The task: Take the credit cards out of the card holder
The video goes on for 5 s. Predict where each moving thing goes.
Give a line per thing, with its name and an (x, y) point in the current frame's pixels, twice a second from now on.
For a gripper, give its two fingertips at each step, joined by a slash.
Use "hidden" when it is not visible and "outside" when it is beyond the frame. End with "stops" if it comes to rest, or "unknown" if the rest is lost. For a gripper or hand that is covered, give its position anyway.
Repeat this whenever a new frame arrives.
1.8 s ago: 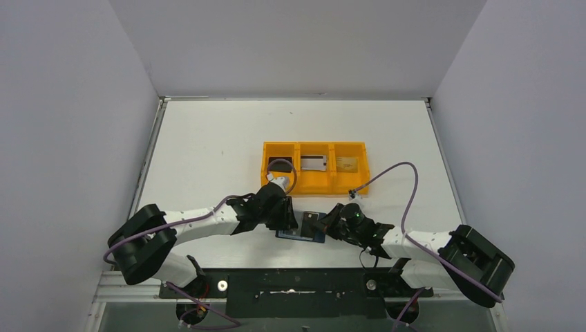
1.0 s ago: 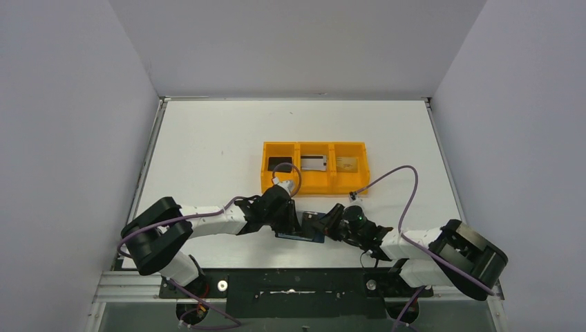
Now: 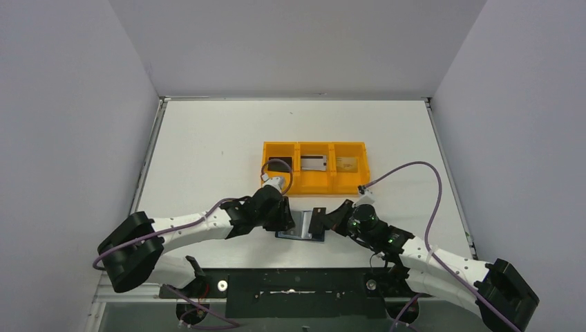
black credit card with chip: (318, 221) (311, 197) hidden hidden (281, 158) (280, 155) (280, 158) (281, 160) stops
robot's left gripper: (288, 225)/(295, 225) (239, 196)/(260, 190) (218, 189)/(242, 184) (207, 190)/(232, 183) (195, 191)/(220, 182) (192, 191)/(217, 180) (191, 191)/(216, 180) (192, 191)/(217, 181) (194, 192)/(219, 182) (195, 192)/(220, 182) (198, 193)/(223, 184)
robot's right gripper: (319, 220)/(319, 220) (311, 198)/(311, 198) (286, 165)/(286, 165) (273, 162)/(273, 162) (275, 161)/(275, 161) (275, 161)/(275, 161) (276, 164)/(277, 161) (281, 167)/(282, 164) (282, 166)/(283, 161) (278, 152)/(283, 145) (281, 190)/(293, 188)

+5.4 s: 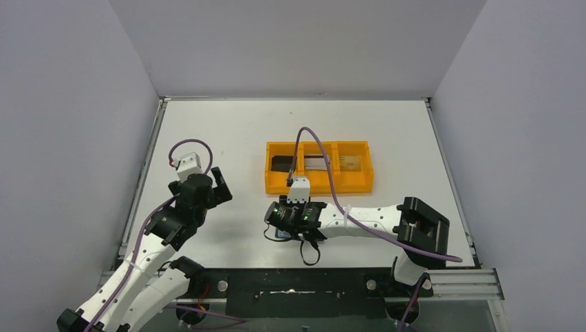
robot's left gripper: (199, 194)/(225, 185) (200, 194)/(226, 186) (201, 195)/(227, 186) (203, 195)/(229, 187) (237, 195)/(257, 190) (250, 202)/(267, 198) (250, 202)/(267, 198) (249, 203)/(266, 198) (255, 205)/(271, 202) (248, 203)/(266, 199) (231, 200)/(250, 193)

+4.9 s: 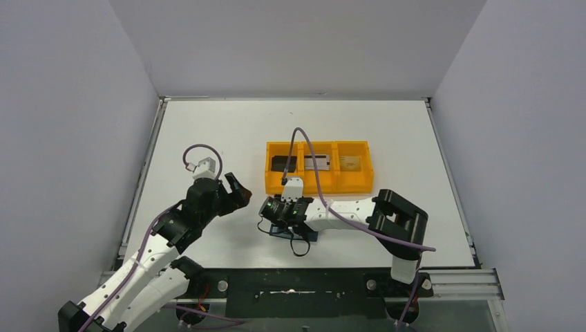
robot's left gripper: (231, 199)/(250, 192) (231, 201)/(250, 193) (243, 201)/(261, 196) (267, 211)/(280, 209) (279, 220)/(288, 219) (285, 224)/(291, 223) (290, 228)/(293, 227) (291, 230)/(292, 230) (289, 230)/(291, 229) (290, 229)/(290, 229) (294, 228)/(296, 227)
robot's right gripper: (276, 220)/(285, 221) (279, 220)/(280, 220) (284, 221)/(284, 221) (285, 222)/(285, 222) (286, 222)/(286, 222) (289, 221)/(289, 221) (290, 222)/(290, 222) (290, 223)/(290, 223) (289, 222)/(289, 222) (289, 223)/(290, 223) (295, 218)/(301, 221)

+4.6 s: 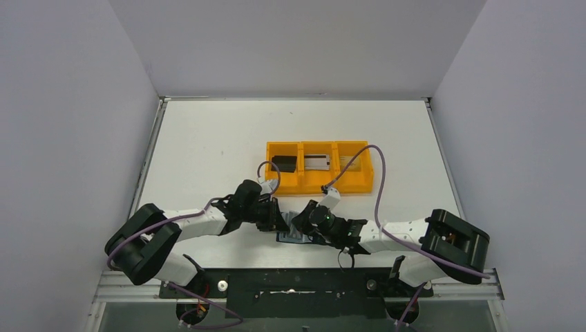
robot's left gripper: (290, 230)/(290, 230) (296, 227)/(299, 227) (314, 236)/(320, 237) (319, 236)/(327, 238) (302, 216)/(311, 218) (294, 216)/(303, 217) (307, 227)/(316, 229) (311, 231)/(320, 232) (315, 232)/(320, 233) (315, 233)/(316, 233) (314, 232)/(315, 233)
robot's right gripper: (290, 222)/(291, 223) (300, 217)/(307, 221) (319, 218)/(327, 223) (325, 221)/(332, 226) (323, 223)/(325, 224) (321, 239)/(324, 240) stops

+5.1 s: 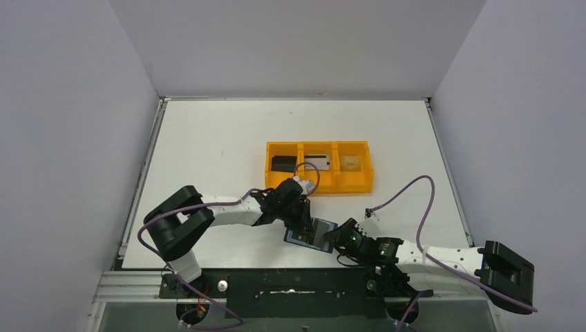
plain black credit card: (316, 233) (313, 230) (310, 227) (306, 222) (299, 210) (293, 209) (288, 208) (284, 208) (288, 205) (290, 186) (286, 172)
robot's left gripper: (314, 232)/(314, 232) (313, 236)/(314, 236) (308, 233)/(308, 233) (302, 221)/(302, 221) (294, 208)/(294, 208) (280, 210)/(280, 210) (280, 209)/(280, 209) (278, 210)/(278, 210) (269, 204)/(275, 204) (223, 183)/(244, 181) (209, 185)/(232, 180)
robot's right gripper: (323, 239)/(325, 241) (323, 239)/(325, 241) (323, 239)/(325, 241) (325, 238)/(329, 242) (312, 221)/(321, 227) (294, 210)/(305, 213) (284, 208)/(288, 208) (286, 208)/(286, 208) (289, 207)/(289, 207) (289, 187)/(289, 187) (276, 169)/(276, 169)

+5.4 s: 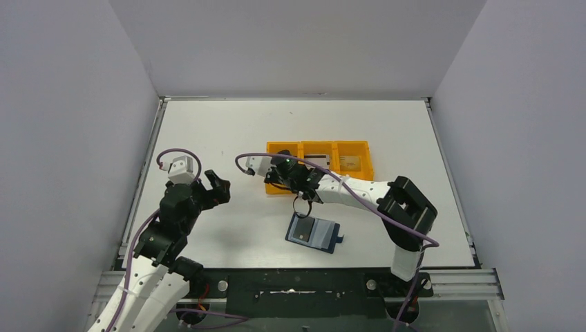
robot's left gripper: (205, 187)/(228, 181) (204, 187)/(227, 181) (201, 188)/(225, 181) (201, 189)/(225, 182) (201, 189)/(225, 183) (201, 190)/(225, 183) (202, 190)/(225, 183) (203, 191)/(227, 184) (212, 192)/(234, 187) (224, 198)/(246, 195) (255, 208)/(272, 208)
robot's right gripper: (275, 166)/(275, 166) (278, 162)/(278, 162) (279, 162)/(279, 161) (280, 164)/(281, 159) (280, 165)/(282, 155) (283, 163)/(285, 151) (281, 160)/(285, 147) (284, 151)/(308, 139) (298, 209)/(317, 212) (299, 230)/(311, 235) (307, 231)/(314, 235)

